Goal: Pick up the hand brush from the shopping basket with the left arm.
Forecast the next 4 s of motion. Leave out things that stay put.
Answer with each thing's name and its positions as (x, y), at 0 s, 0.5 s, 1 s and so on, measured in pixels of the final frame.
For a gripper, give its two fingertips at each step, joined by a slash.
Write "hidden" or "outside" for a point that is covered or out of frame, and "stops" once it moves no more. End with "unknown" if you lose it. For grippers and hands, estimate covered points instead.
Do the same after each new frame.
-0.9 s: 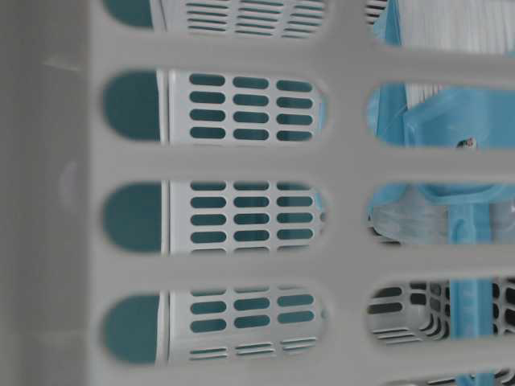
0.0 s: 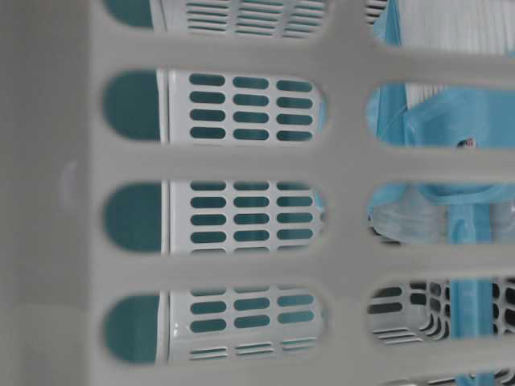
blue hand brush with white bristles: (465, 159) (465, 159) (465, 159) (465, 159) (465, 159) (466, 160) (468, 164) (233, 139) hidden
black robot gripper: outside (246, 277)/(201, 264) (343, 289)/(291, 266) (474, 302)/(421, 283) (513, 294)/(501, 340) (513, 297)/(506, 339) (513, 300)/(508, 329) (327, 278)/(312, 266) outside

